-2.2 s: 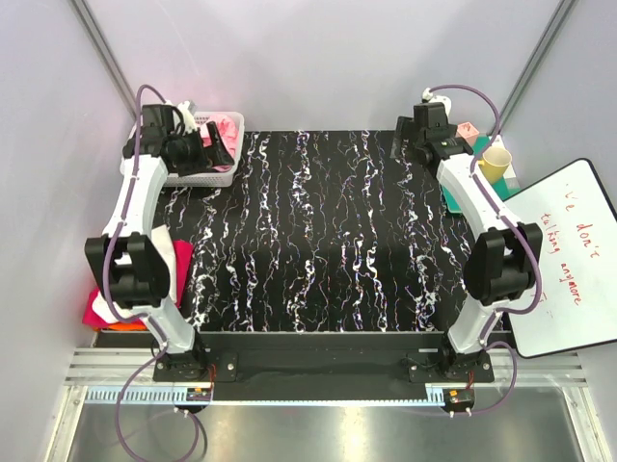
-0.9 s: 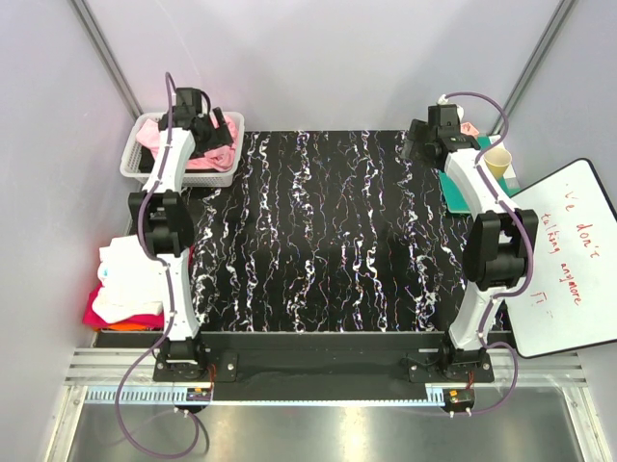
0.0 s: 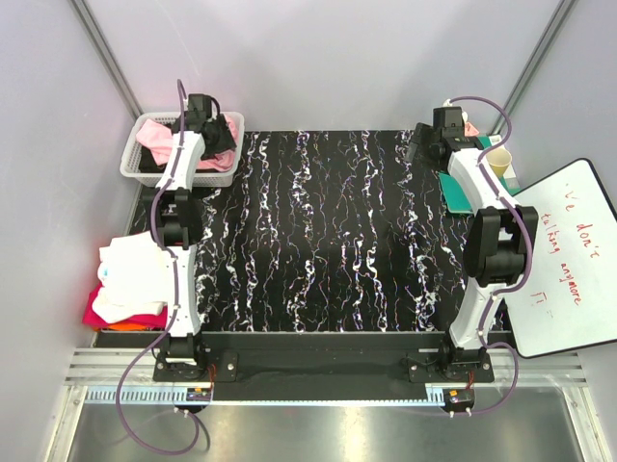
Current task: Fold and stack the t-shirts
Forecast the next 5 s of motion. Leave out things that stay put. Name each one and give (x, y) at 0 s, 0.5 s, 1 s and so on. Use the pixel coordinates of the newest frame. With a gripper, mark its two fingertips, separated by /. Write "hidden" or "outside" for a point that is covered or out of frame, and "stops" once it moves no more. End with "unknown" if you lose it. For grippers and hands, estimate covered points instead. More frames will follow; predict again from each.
pink t-shirt: (191, 143) (191, 143) (199, 132) (265, 148) (339, 177) (350, 226) (294, 249) stops
robot's left gripper: (214, 156)/(231, 149) (223, 161)/(223, 161) (208, 123)/(208, 123) (233, 61)/(233, 61) (366, 121)/(366, 121) (277, 161)/(277, 161) (244, 251)/(261, 245) (242, 195)/(275, 189) (280, 194)/(307, 190) (287, 195)/(309, 189) (296, 199)/(299, 198)
robot's right gripper: (412, 160)/(441, 169) (413, 162)/(442, 171) (412, 170)/(441, 179) (413, 171)/(442, 181) (423, 165)/(454, 176) (430, 168)/(460, 179) (403, 180)/(432, 188) (357, 193)/(383, 196) (351, 187)/(379, 190) (353, 197)/(381, 201) (354, 198)/(382, 202)

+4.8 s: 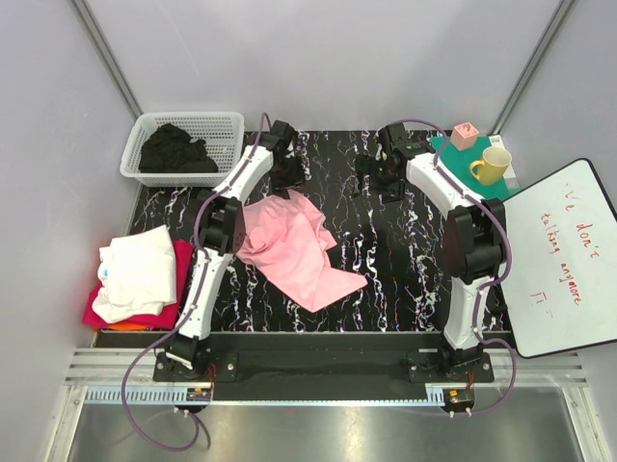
pink t-shirt: (294, 249) (294, 250) (293, 251) (287, 261) (281, 272) (279, 275) (279, 274) (307, 259) (336, 249) (326, 246) (321, 245)
robot's left gripper: (290, 199)/(306, 194) (300, 197)/(300, 197) (272, 169)/(272, 169) (233, 243)/(233, 243) (222, 305)/(222, 305) (219, 306)/(219, 306) (218, 306)/(218, 306) (213, 282)/(213, 282) (216, 262)/(216, 262) (196, 249)/(199, 248) (208, 202)/(240, 196)
robot's right gripper: (354, 198)/(381, 201) (355, 201)/(383, 204) (350, 210)/(376, 214) (342, 217)/(366, 222) (315, 228)/(333, 231) (301, 245)/(314, 247) (297, 247)/(297, 247) (349, 205)/(349, 205) (408, 182)/(408, 182) (404, 181)/(404, 181) (398, 182)/(398, 182)

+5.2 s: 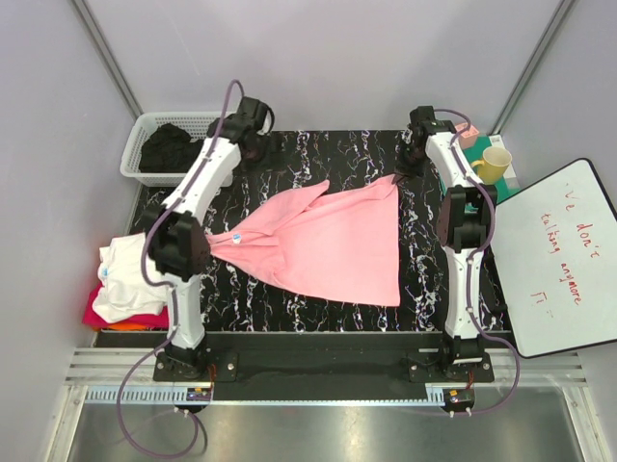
pink t-shirt: (321, 245) (321, 245) (321, 245) (321, 245) (320, 245) (316, 242) (313, 240) (318, 240) (318, 242) (321, 249) (319, 263)
robot's left gripper: (250, 176)/(279, 173) (275, 201)/(301, 197) (288, 200)/(311, 201) (293, 207)/(307, 209) (292, 213)/(292, 213) (265, 186)/(265, 186) (224, 173)/(244, 169) (271, 170)/(296, 165) (270, 192)/(270, 192) (268, 215)/(268, 215) (257, 235)/(257, 235)
robot's right gripper: (395, 184)/(395, 184) (391, 187)/(392, 187) (388, 190)/(389, 190) (387, 191)/(387, 191) (387, 195)/(387, 195) (386, 200)/(386, 200) (401, 203)/(401, 203) (415, 196)/(415, 196) (408, 196)/(408, 196) stops

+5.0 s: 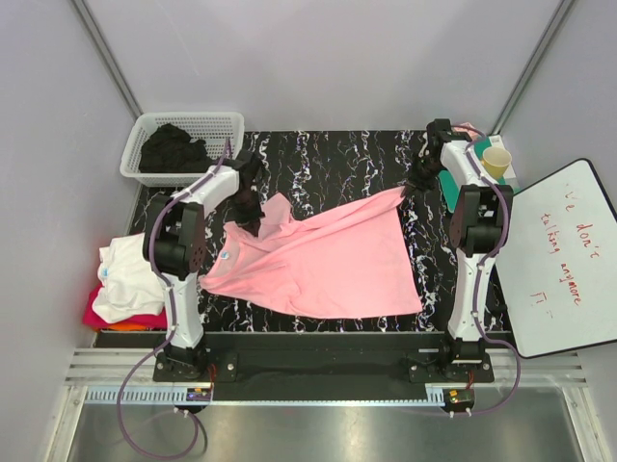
pink t-shirt: (319, 263) (319, 263) (319, 263) (319, 263) (319, 256) (315, 221) (309, 206) (311, 238) (323, 253) (322, 249) (322, 257)
robot's left gripper: (257, 235)/(257, 234) (256, 187)/(285, 179) (263, 198)/(290, 192) (273, 201)/(280, 200) (270, 194)/(270, 194) (209, 136)/(209, 136) (165, 169)/(165, 169) (205, 108)/(205, 108) (248, 163)/(248, 163) (247, 163)/(247, 163) (241, 198)/(241, 198)
robot's right gripper: (403, 197)/(403, 197) (402, 197)/(402, 197) (401, 197)/(401, 197) (401, 196)/(401, 196) (403, 190)/(403, 190) (440, 130)/(440, 130) (477, 180)/(477, 180) (453, 158)/(453, 158) (405, 180)/(405, 180) (403, 165)/(403, 165) (406, 201)/(406, 201)

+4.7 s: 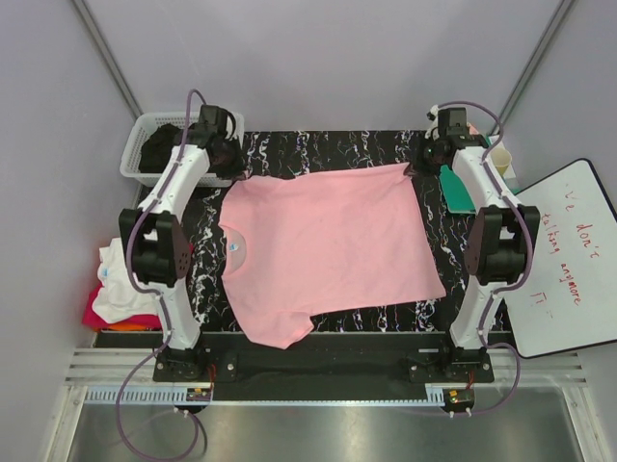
pink t-shirt: (322, 248) (322, 265) (323, 268) (323, 269) (323, 269) (323, 269) (326, 271) stops
robot's left gripper: (244, 178)/(244, 178) (239, 222)/(239, 222) (228, 248)/(247, 245) (217, 233)/(249, 229) (242, 229)/(242, 229) (250, 242)/(250, 242) (246, 250)/(246, 250) (233, 253)/(248, 254) (247, 233)/(248, 233) (252, 230)/(252, 230) (253, 233)/(253, 233)
robot's right gripper: (406, 174)/(406, 174) (405, 218)/(405, 218) (404, 218)/(413, 221) (398, 193)/(419, 200) (391, 189)/(407, 195) (390, 189)/(406, 195) (389, 192)/(404, 198) (387, 195)/(404, 202) (392, 197)/(392, 197) (378, 196)/(378, 196) (376, 215)/(376, 215)

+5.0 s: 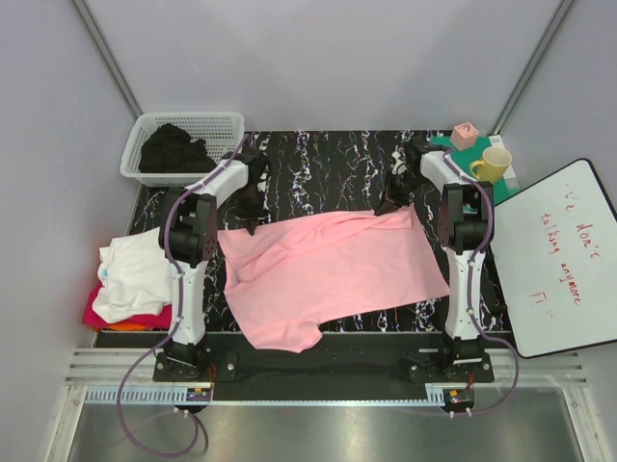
pink t-shirt: (327, 272) (327, 272) (327, 272) (327, 272) (327, 269) (328, 262) (330, 254) (330, 253) (327, 253) stops
robot's left gripper: (253, 233)/(253, 233) (253, 233)/(253, 233) (253, 233)/(253, 233) (253, 233)/(253, 233) (252, 234)/(252, 234) (252, 227)/(252, 227) (240, 226)/(240, 226) (239, 243)/(239, 243) (239, 235)/(239, 235) (240, 221)/(240, 221) (244, 210)/(244, 210)
robot's right gripper: (376, 215)/(376, 215) (385, 205)/(385, 205) (411, 194)/(432, 204) (402, 198)/(423, 209) (404, 212)/(407, 214) (399, 195)/(399, 195) (398, 188)/(398, 188) (398, 187)/(398, 187) (400, 189)/(400, 189) (413, 199)/(413, 199) (409, 197)/(422, 206)

